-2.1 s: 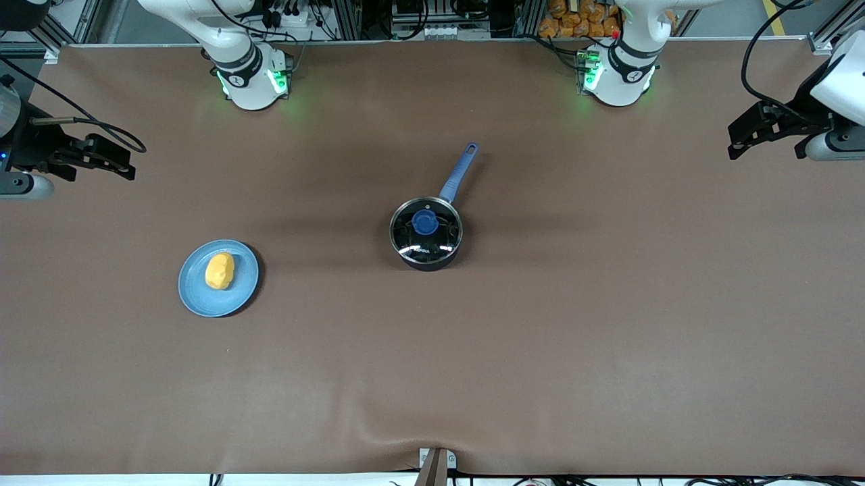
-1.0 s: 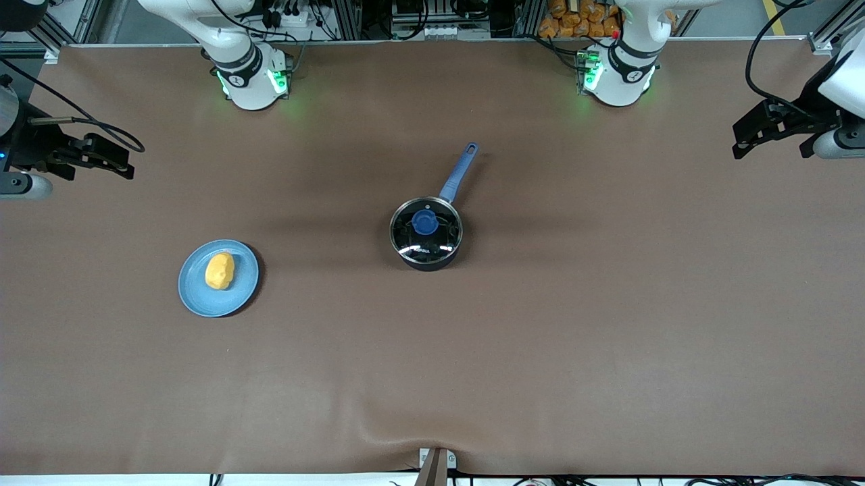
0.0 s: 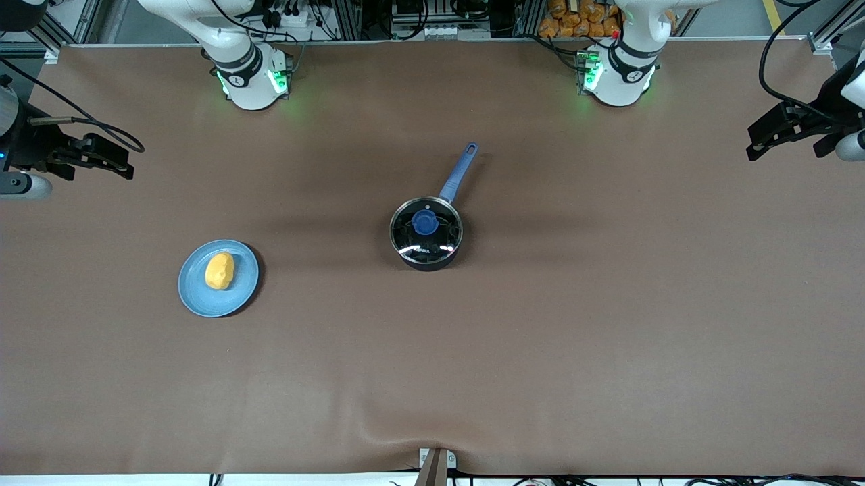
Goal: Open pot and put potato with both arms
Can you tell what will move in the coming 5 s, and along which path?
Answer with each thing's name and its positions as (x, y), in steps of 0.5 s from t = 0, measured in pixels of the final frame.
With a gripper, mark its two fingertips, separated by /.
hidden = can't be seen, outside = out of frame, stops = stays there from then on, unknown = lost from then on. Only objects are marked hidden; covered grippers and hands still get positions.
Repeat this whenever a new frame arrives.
robot's left gripper: (751, 157)/(813, 153) (749, 157)/(811, 153) (744, 156)/(806, 153) (710, 158)/(771, 158) (652, 174)/(709, 178) (570, 185)/(623, 186) (498, 201)/(547, 197) (458, 215)/(503, 208) (426, 210)/(468, 201) (409, 211)/(449, 200) (405, 217)/(445, 205)
robot's right gripper: (77, 175)/(130, 174) (76, 175)/(130, 174) (76, 175)/(130, 174) (78, 174)/(132, 172) (81, 174)/(134, 172) (86, 175)/(138, 174) (111, 199)/(159, 197) (138, 220)/(182, 218) (164, 231)/(204, 231) (178, 243)/(215, 243) (189, 261)/(224, 262)

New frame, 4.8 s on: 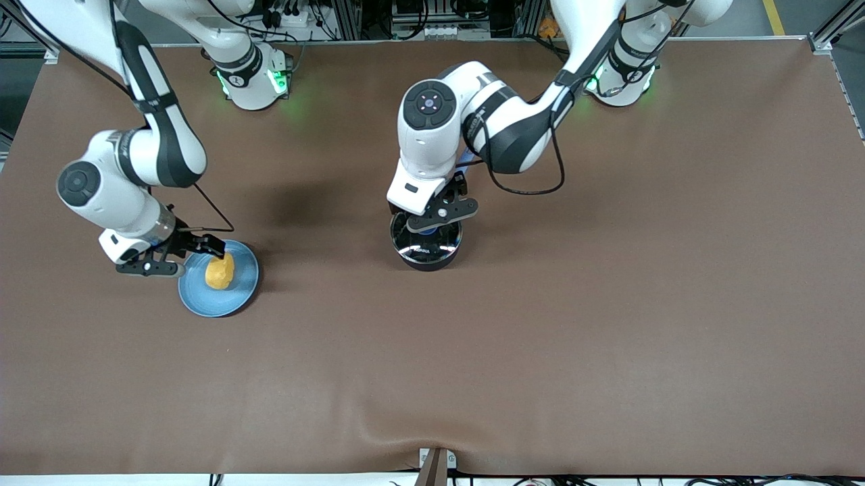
glass lid with blue knob: (426, 229) (426, 229) (426, 229) (426, 229) (426, 229) (426, 229) (426, 229) (428, 229) (426, 234) (459, 245) (505, 258)
robot's left gripper: (407, 213)/(446, 202) (402, 225)/(440, 212) (401, 233)/(437, 218) (400, 231)/(436, 216) (409, 230)/(444, 215) (409, 229)/(444, 215) (411, 231)/(445, 215) (414, 230)/(441, 217) (414, 232)/(436, 221) (440, 243)/(465, 231) (495, 258)/(522, 247)
robot's right gripper: (185, 254)/(220, 256) (195, 263)/(229, 265) (201, 265)/(234, 266) (207, 266)/(235, 267) (213, 268)/(231, 268) (213, 268)/(231, 268) (213, 268)/(231, 268) (212, 268)/(231, 268) (212, 268)/(230, 268) (209, 270)/(227, 270) (210, 259)/(230, 257)

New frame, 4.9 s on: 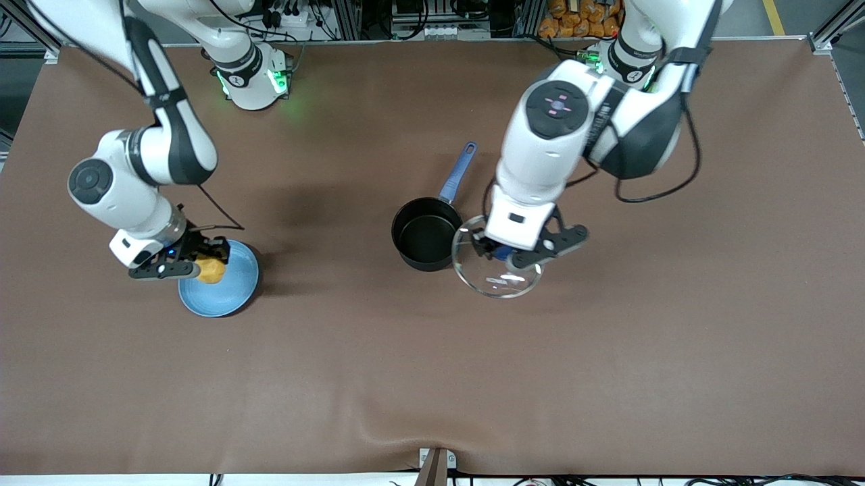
yellow potato: (211, 266) (294, 241) (375, 229) (410, 229) (423, 230) (425, 233) (425, 241) stops
glass lid with blue knob: (497, 257) (556, 268) (619, 280) (635, 289) (637, 294) (633, 293) (629, 288) (634, 279) (632, 273) stops
robot's left gripper: (488, 255)/(514, 244) (550, 270)/(578, 259) (611, 282)/(639, 273) (637, 294)/(665, 287) (631, 297)/(656, 291) (629, 295)/(654, 290) (623, 288)/(647, 284) (628, 277)/(652, 274) (627, 272)/(650, 269) (622, 270)/(645, 268) (619, 276)/(655, 273)
robot's right gripper: (204, 261)/(225, 260) (290, 236)/(311, 238) (368, 223)/(389, 224) (408, 226)/(428, 226) (412, 227)/(431, 228) (414, 230)/(433, 230) (413, 232)/(437, 233) (411, 237)/(436, 238) (392, 223)/(420, 226) (249, 201)/(283, 199) (126, 172)/(164, 169)

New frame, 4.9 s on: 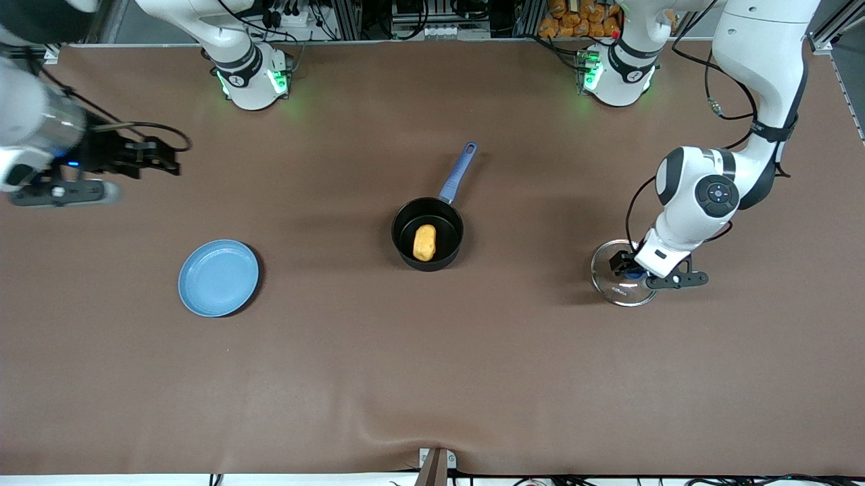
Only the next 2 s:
robot's left gripper: (618, 274)/(652, 271) (631, 292)/(669, 288) (651, 285)/(696, 281) (674, 245)/(724, 240) (691, 200)/(746, 195)
robot's right gripper: (138, 173)/(174, 169) (93, 175)/(143, 173) (83, 191)/(137, 188) (65, 188)/(122, 185) (67, 185)/(123, 182)

